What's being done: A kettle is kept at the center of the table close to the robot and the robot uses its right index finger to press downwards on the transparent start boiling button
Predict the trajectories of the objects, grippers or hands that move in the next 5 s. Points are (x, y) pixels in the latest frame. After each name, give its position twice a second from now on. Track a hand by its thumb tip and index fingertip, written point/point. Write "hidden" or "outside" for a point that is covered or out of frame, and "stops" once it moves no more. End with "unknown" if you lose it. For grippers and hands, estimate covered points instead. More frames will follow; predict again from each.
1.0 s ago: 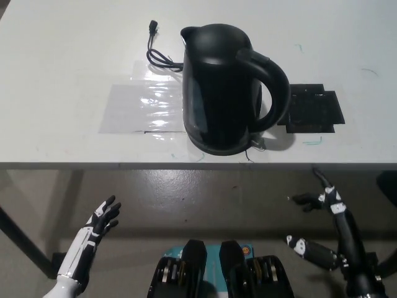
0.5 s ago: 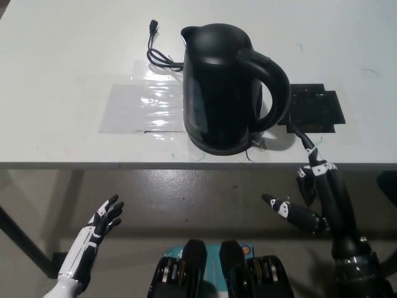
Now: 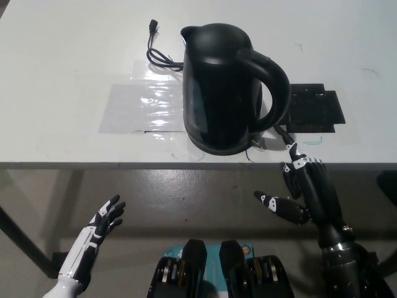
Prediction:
right robot hand: (255, 193)/(275, 126) (252, 201)/(263, 135) (253, 198)/(262, 134) (259, 199)/(266, 136) (256, 201)/(262, 138) (255, 200)/(260, 138) (254, 199)/(258, 137) (252, 198)/(259, 135) (244, 197)/(259, 126) (263, 232)/(286, 161) (281, 249)/(312, 183)

